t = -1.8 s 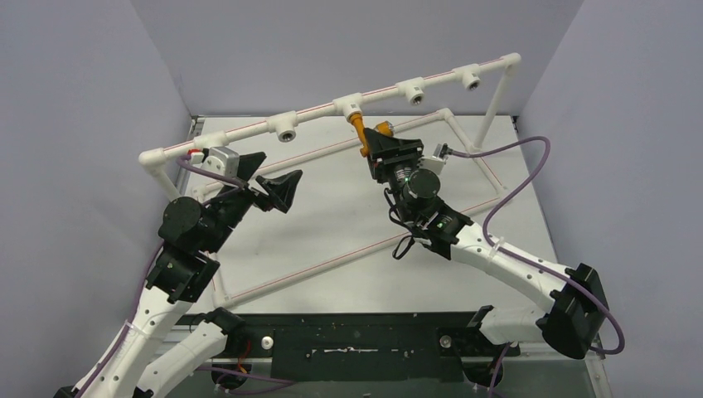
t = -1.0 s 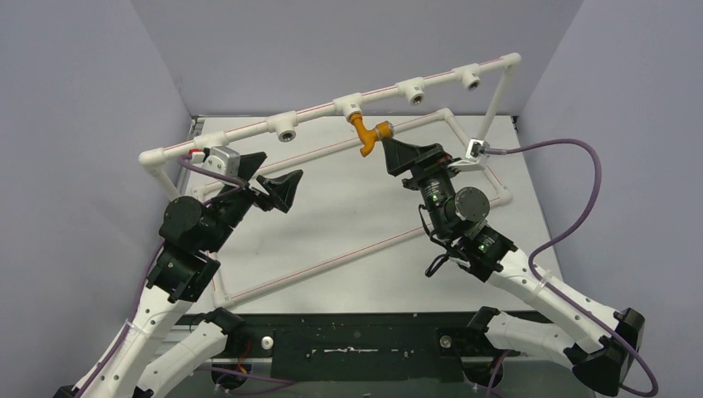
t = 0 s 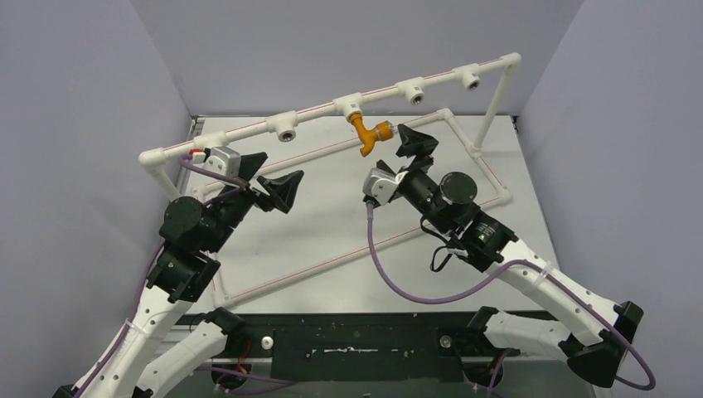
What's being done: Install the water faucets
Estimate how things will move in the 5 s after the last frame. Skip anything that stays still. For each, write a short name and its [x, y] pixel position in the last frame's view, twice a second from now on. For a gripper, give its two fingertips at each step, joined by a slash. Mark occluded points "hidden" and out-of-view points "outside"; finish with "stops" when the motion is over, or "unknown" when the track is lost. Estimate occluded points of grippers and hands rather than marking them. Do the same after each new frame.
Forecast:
robot's right gripper: [378, 160]/[397, 125] [365, 147]/[364, 123] [366, 135]/[367, 130] [359, 138]/[368, 134] [359, 134]/[365, 137] [359, 132]/[360, 138] [361, 128]/[365, 148] [376, 141]/[391, 155] [371, 151]/[406, 140] [375, 166]/[399, 131] [370, 160]/[374, 130]

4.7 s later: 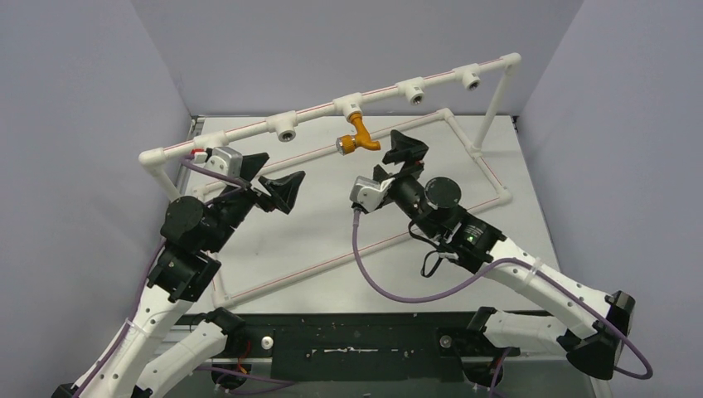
robot's right gripper: [375, 165]/[390, 131] [368, 156]/[370, 128] [361, 136]/[362, 131] [358, 140]/[367, 133] [355, 137]/[366, 136] [356, 134]/[360, 138] [354, 136]/[357, 141] [373, 143]/[389, 157] [381, 154]/[412, 151] [380, 159]/[413, 132] [371, 162]/[383, 132]

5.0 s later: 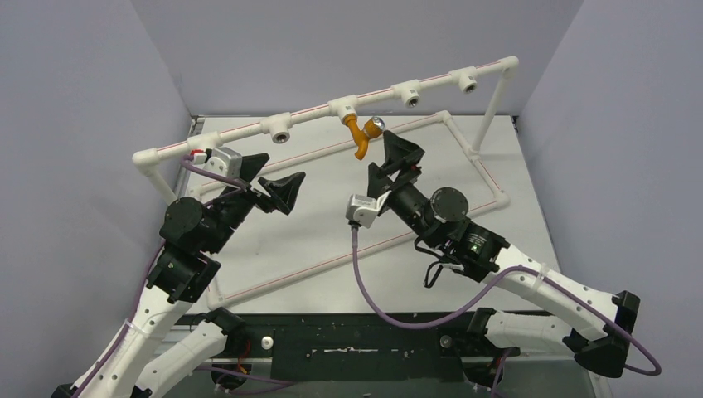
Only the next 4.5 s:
robot's right gripper: [371, 162]/[384, 131] [364, 156]/[350, 137] [362, 137]/[360, 135] [356, 143]/[356, 137] [359, 160]/[364, 141] [381, 167]/[405, 137] [432, 172]/[469, 160] [452, 206]/[486, 207] [459, 205]/[492, 210] [457, 202]/[489, 205]

